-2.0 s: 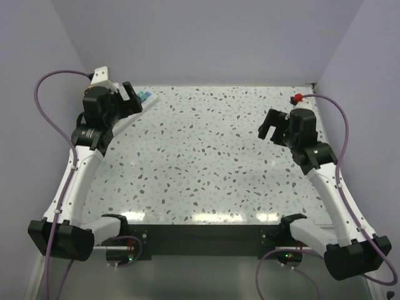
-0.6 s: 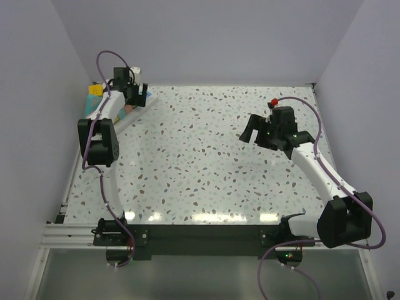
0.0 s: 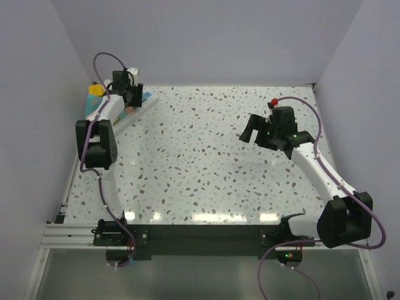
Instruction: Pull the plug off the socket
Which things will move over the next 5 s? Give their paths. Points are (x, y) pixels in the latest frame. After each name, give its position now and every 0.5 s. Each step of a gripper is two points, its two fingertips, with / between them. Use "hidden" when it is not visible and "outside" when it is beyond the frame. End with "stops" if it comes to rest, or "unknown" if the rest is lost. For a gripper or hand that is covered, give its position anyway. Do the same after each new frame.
white power strip: (129, 114) (129, 114) (130, 116) (145, 134) (163, 154) (175, 168) (179, 169) (204, 172) (214, 174) (213, 174) (208, 174)
yellow plug: (116, 119) (116, 119) (116, 121) (127, 137) (141, 156) (151, 169) (162, 172) (215, 183) (229, 180) (226, 181) (211, 189)
light blue plug: (122, 114) (122, 114) (123, 115) (135, 132) (151, 152) (162, 166) (170, 168) (208, 174) (219, 174) (218, 174) (209, 178)
salmon pink plug: (129, 109) (129, 109) (130, 110) (144, 128) (160, 149) (172, 163) (177, 164) (202, 166) (211, 167) (211, 167) (208, 167)
green plug: hidden hidden hidden (151, 122) (169, 144) (182, 159) (184, 159) (195, 159) (202, 162) (203, 161) (204, 159)
teal plug: (142, 96) hidden (143, 98) (159, 118) (178, 140) (192, 156) (191, 155) (189, 151) (195, 156) (197, 154) (203, 150)
robot's left gripper: (128, 102)/(140, 104) (124, 99)/(142, 101) (130, 103)/(138, 105) (151, 126)/(158, 126) (172, 154)/(187, 151) (157, 137)/(157, 137) (166, 161)/(166, 161) (189, 175)/(189, 175) (190, 160)/(190, 160) (192, 165)/(192, 165) (188, 144)/(198, 144)
robot's right gripper: (240, 138)/(259, 143) (239, 139)/(258, 144) (239, 137)/(257, 142) (238, 138)/(257, 144) (229, 148)/(248, 152) (216, 169)/(216, 169) (205, 166)/(205, 166) (195, 138)/(197, 138) (230, 141)/(230, 141) (228, 175)/(228, 175) (219, 171)/(235, 171)

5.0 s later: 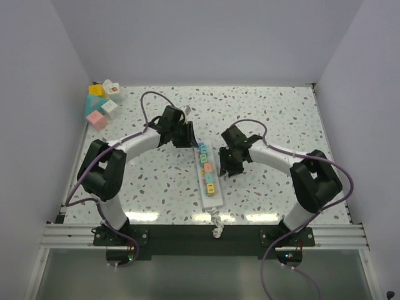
white power strip: (208, 174) (208, 174) (208, 174) (204, 174) (204, 174) (208, 171) (211, 169) (205, 171) (200, 173) (199, 174) (201, 170)
yellow plug: (211, 189) (211, 189) (210, 189) (203, 190) hidden hidden hidden hidden (277, 164) (280, 169) (277, 174)
light blue plug: (209, 178) (209, 178) (208, 178) hidden hidden hidden hidden (203, 175) (200, 177) (198, 179) (200, 175)
salmon pink plug: (208, 167) (208, 167) (207, 167) hidden hidden hidden hidden (204, 164) (201, 166) (199, 167) (202, 164)
robot's left gripper: (191, 146)/(198, 146) (194, 147)/(207, 149) (199, 151)/(207, 152) (201, 152)/(207, 152) (202, 150)/(208, 150) (202, 149)/(208, 149) (205, 147)/(211, 147) (198, 147)/(204, 146) (198, 148)/(204, 148) (197, 149)/(203, 150) (201, 145)/(207, 145)
robot's right gripper: (220, 174)/(228, 175) (221, 154)/(242, 155) (214, 162)/(235, 160) (205, 181)/(220, 178) (200, 189)/(206, 188) (205, 185)/(210, 185) (206, 182)/(212, 181) (213, 180)/(219, 179) (268, 159)/(273, 161) (280, 166)/(285, 168) (269, 164)/(288, 169)

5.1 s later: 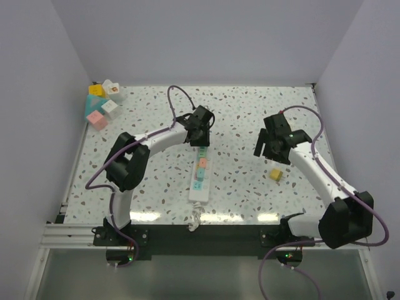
white power strip: (201, 169) (203, 167) (204, 166) (206, 165) (209, 165) (202, 166) (199, 166) (197, 165) (197, 163) (204, 161) (212, 159)
robot's left gripper: (201, 145)/(207, 145) (202, 143)/(208, 143) (202, 143)/(207, 142) (202, 143)/(208, 142) (204, 144)/(210, 143) (193, 142)/(199, 141) (180, 135)/(193, 133) (187, 163)/(187, 163) (193, 169)/(193, 169) (199, 166)/(199, 166) (206, 164)/(206, 164)
robot's right gripper: (259, 155)/(279, 161) (201, 167)/(218, 167) (200, 174)/(207, 174) (204, 173)/(210, 173) (208, 173)/(215, 172) (200, 172)/(207, 171) (197, 174)/(203, 172) (195, 173)/(201, 171) (195, 172)/(201, 171) (202, 170)/(208, 169) (211, 155)/(218, 154)

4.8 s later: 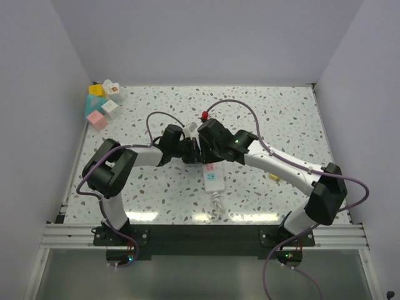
salmon pink plug: hidden (212, 154) (212, 154) (212, 154) (212, 154) (213, 154) (216, 149) (269, 162) stops
robot's left gripper: (206, 165)/(206, 165) (206, 162)/(206, 162) (201, 161)/(201, 161) (201, 158)/(201, 158) (205, 156)/(205, 156) (207, 158)/(207, 158) (208, 158)/(208, 158) (208, 157)/(208, 157) (206, 157)/(206, 157) stops
robot's right gripper: (203, 158)/(210, 157) (257, 162)/(263, 163) (248, 163)/(267, 165) (211, 150)/(227, 150) (206, 153)/(219, 152) (210, 155)/(215, 155) (213, 142)/(220, 142) (265, 162)/(272, 162) (251, 154)/(271, 157) (209, 146)/(225, 145) (209, 148)/(215, 148)

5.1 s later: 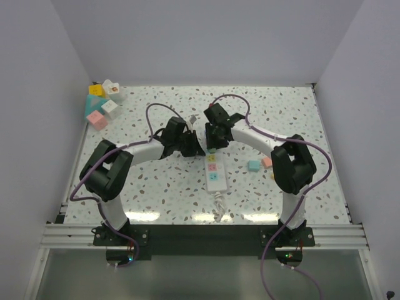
salmon pink plug: (268, 162) (268, 162) (268, 162) (268, 162) (270, 162) hidden hidden hidden (270, 162) (273, 162) (279, 162)
green plug: (212, 146) (212, 146) hidden (255, 151) (264, 161) (263, 162) (263, 163) (263, 163) (263, 163) (265, 170) (271, 184)
teal plug: hidden hidden hidden (215, 140) (215, 140) (214, 140) (214, 140) (214, 140) (215, 140) (238, 135) (263, 168)
robot's left gripper: (205, 154)/(205, 154) (210, 147)/(210, 147) (211, 147)/(211, 147) (210, 148)/(210, 148) (209, 150)/(209, 150) (209, 149)/(209, 149) (209, 147)/(209, 147) (213, 150)/(213, 150) (213, 150)/(213, 150) (212, 150)/(212, 150) (207, 147)/(207, 147)
robot's right gripper: (209, 148)/(215, 148) (210, 148)/(216, 148) (216, 138)/(222, 138) (261, 157)/(267, 158) (250, 151)/(270, 154) (213, 133)/(229, 134) (211, 138)/(216, 138) (211, 138)/(216, 138) (212, 137)/(218, 136) (249, 136)/(255, 136) (264, 166)/(270, 167)

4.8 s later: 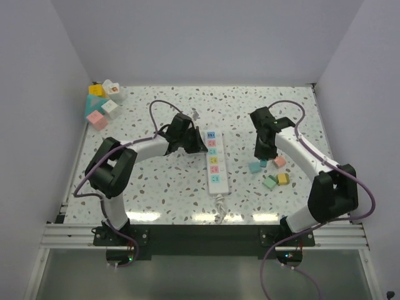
white power strip: (216, 163) (216, 163) (216, 163) (213, 163) (223, 145) (251, 116) (269, 103) (275, 101) stops
teal plug: (263, 163) (262, 178) (254, 178) stops
robot's left gripper: (207, 150)/(207, 150) (204, 148)/(204, 148) (187, 137)/(188, 136) (162, 139)/(180, 134) (152, 139)/(170, 132) (150, 140)/(167, 133) (150, 135)/(167, 128) (148, 131)/(166, 122) (108, 112)/(124, 99) (102, 112)/(117, 101) (106, 105)/(120, 94)
robot's right gripper: (261, 158)/(267, 159) (260, 172)/(276, 174) (228, 155)/(251, 154) (203, 160)/(223, 157) (204, 152)/(221, 153) (252, 108)/(259, 122) (268, 95)/(268, 110) (278, 93)/(278, 111) (249, 76)/(259, 93) (215, 119)/(231, 126) (214, 122)/(230, 129)

